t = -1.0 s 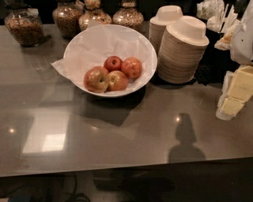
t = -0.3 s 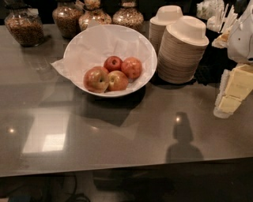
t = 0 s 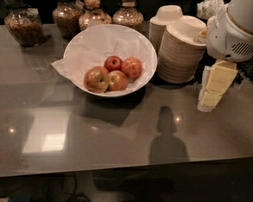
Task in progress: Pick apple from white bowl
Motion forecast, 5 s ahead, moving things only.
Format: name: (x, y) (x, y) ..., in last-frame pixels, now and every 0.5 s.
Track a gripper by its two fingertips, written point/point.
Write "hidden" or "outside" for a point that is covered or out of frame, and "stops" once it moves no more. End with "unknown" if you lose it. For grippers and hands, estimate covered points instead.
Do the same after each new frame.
robot gripper: (204, 109)/(195, 40) (182, 100)/(170, 37) (172, 97)/(160, 36) (161, 93)/(151, 37) (149, 85)/(139, 35) (143, 78)/(135, 38) (139, 74)/(132, 41) (136, 75)/(129, 44) (133, 79)/(125, 52) (135, 82)/(127, 56) (138, 79)/(131, 59)

